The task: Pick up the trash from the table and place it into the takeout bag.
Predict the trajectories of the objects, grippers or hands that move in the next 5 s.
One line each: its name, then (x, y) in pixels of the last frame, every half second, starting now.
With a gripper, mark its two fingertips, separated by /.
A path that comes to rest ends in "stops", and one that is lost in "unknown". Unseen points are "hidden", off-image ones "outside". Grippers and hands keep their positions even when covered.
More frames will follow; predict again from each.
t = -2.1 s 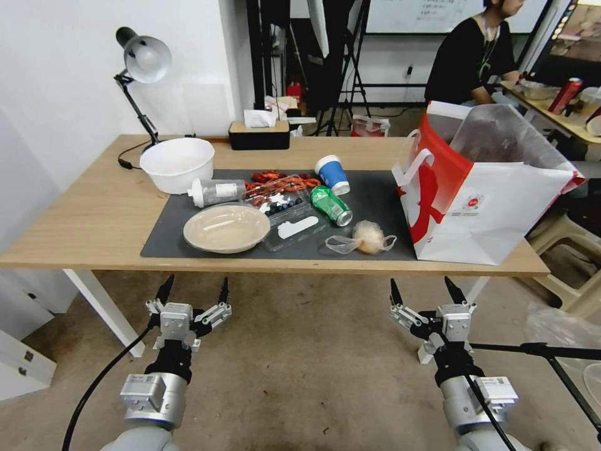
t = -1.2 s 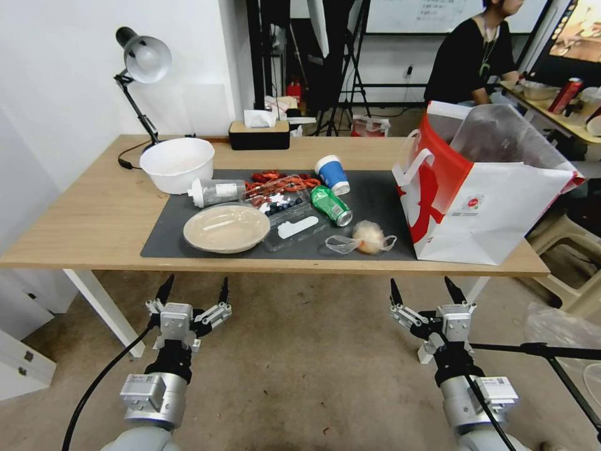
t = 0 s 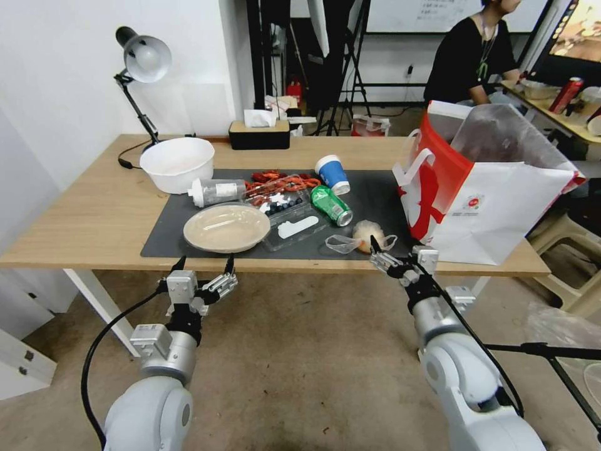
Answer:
bun in clear plastic bag: (365, 239) (365, 239) (365, 239) (372, 215) (378, 192) (463, 116) (482, 127) hidden hidden hidden hidden
robot's left gripper: (187, 258)/(232, 255) (181, 264)/(227, 260) (180, 265)/(227, 262) stops
robot's right gripper: (413, 238)/(373, 237) (397, 225)/(360, 221) (384, 233)/(353, 228) (372, 234)/(359, 232) (369, 203)/(367, 202) (471, 100)/(469, 99) (509, 124)/(489, 115) (533, 136)/(487, 117) (470, 133)/(427, 122) (443, 233)/(395, 234) (427, 258)/(382, 256)

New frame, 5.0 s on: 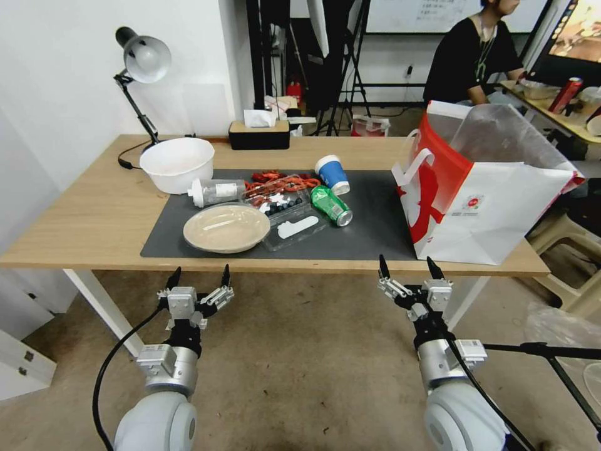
green soda can: (332, 206) (332, 206) (332, 206) (331, 205) (331, 203) (393, 159) (470, 104) hidden hidden hidden hidden
robot's right gripper: (427, 258)/(382, 256) (399, 231)/(361, 228) (371, 212)/(339, 207) (353, 214)/(327, 208) (348, 215)/(333, 212) (349, 179)/(334, 177) (492, 110)/(468, 102) (528, 131)/(489, 119) (464, 124)/(425, 115) (432, 207)/(385, 211) (421, 258)/(376, 260)

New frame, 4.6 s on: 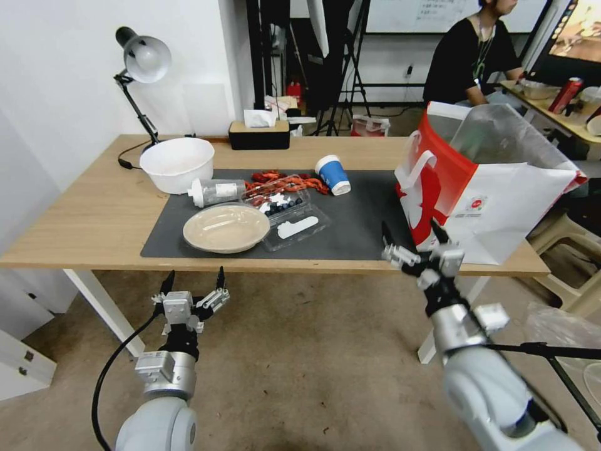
blue paper cup: (332, 175) (332, 175) (332, 175) (332, 175) (332, 175) (332, 175) (332, 174) (333, 173) (331, 164) (328, 151) (349, 104)
robot's right gripper: (430, 221)/(384, 224) (418, 261)/(374, 263) (409, 253)/(365, 254) (388, 218)/(350, 216) (362, 181)/(328, 176) (357, 170)/(325, 165) (353, 174)/(322, 169) (348, 179)/(328, 176) (338, 179)/(335, 178) (330, 158)/(329, 157) (350, 106)/(349, 106)

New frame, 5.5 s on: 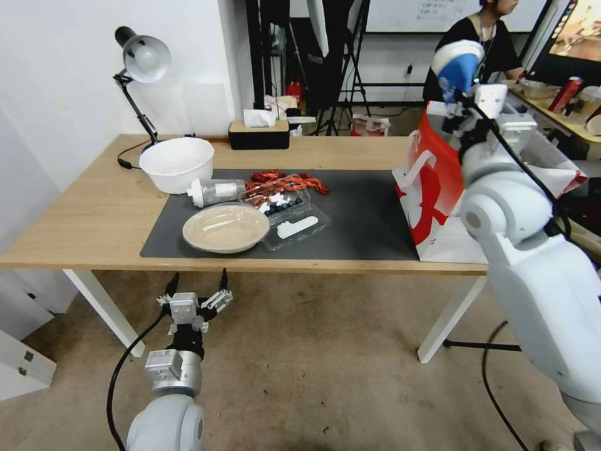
beige plate: (226, 228) (226, 228) (226, 228) (226, 228) (226, 228) (226, 228) (226, 228) (226, 228) (226, 229) (229, 229) (243, 218)
robot's left gripper: (179, 274)/(225, 270) (183, 275)/(228, 272) (182, 275)/(228, 271) (182, 274)/(227, 271) (180, 274)/(226, 271) (181, 275)/(227, 272) (186, 262)/(230, 260) (191, 256)/(224, 239) (194, 253)/(223, 237) (202, 250)/(214, 243) (211, 209)/(212, 209)
robot's right gripper: (463, 88)/(461, 88) (494, 111)/(478, 112) (485, 83)/(444, 76) (429, 145)/(384, 146) (430, 234)/(384, 237) (435, 263)/(389, 263) (434, 262)/(388, 262) (431, 258)/(385, 258) stops

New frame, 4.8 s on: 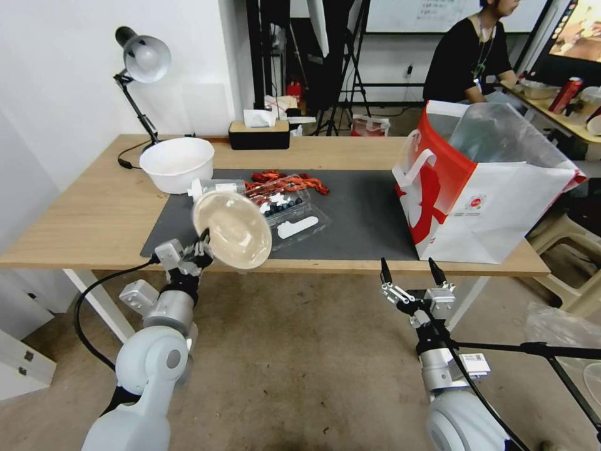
beige plate: (232, 229) (259, 200) (294, 177) (333, 154) (379, 115) (457, 80) (492, 88) (507, 95) (520, 98) (485, 139) hidden
robot's left gripper: (207, 231)/(208, 231) (231, 195)/(231, 195) (270, 162)/(270, 163) (310, 140)/(311, 140) (363, 91)/(364, 91) (436, 49)/(436, 49) (474, 66)/(474, 66) (492, 65)/(492, 65) (514, 66)/(514, 66) (485, 65)/(506, 77) (400, 67)/(446, 79)
robot's right gripper: (429, 259)/(383, 259) (428, 260)/(383, 261) (430, 261)/(384, 261) (434, 262)/(388, 261) (435, 263)/(390, 261) (440, 262)/(394, 259) stops

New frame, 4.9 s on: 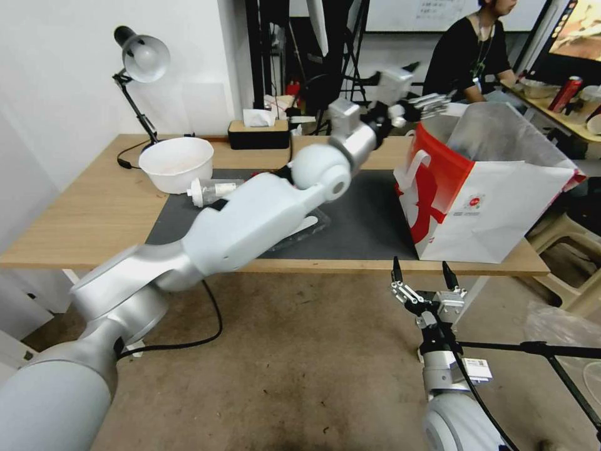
robot's left gripper: (423, 63)/(466, 77) (317, 107)/(357, 115) (258, 147)/(294, 153) (218, 173)/(257, 181) (198, 213)/(240, 220) (180, 244)/(222, 247) (180, 253)/(222, 256) (188, 229)/(230, 236) (201, 203)/(239, 216) (208, 177)/(242, 196) (222, 173)/(249, 197)
robot's right gripper: (443, 262)/(396, 258) (442, 262)/(395, 258) (438, 264)/(391, 260) (434, 265)/(388, 263) (434, 267)/(388, 265) (435, 269)/(389, 266) (435, 270)/(390, 267) (434, 271)/(389, 268) (430, 271)/(385, 268) stops

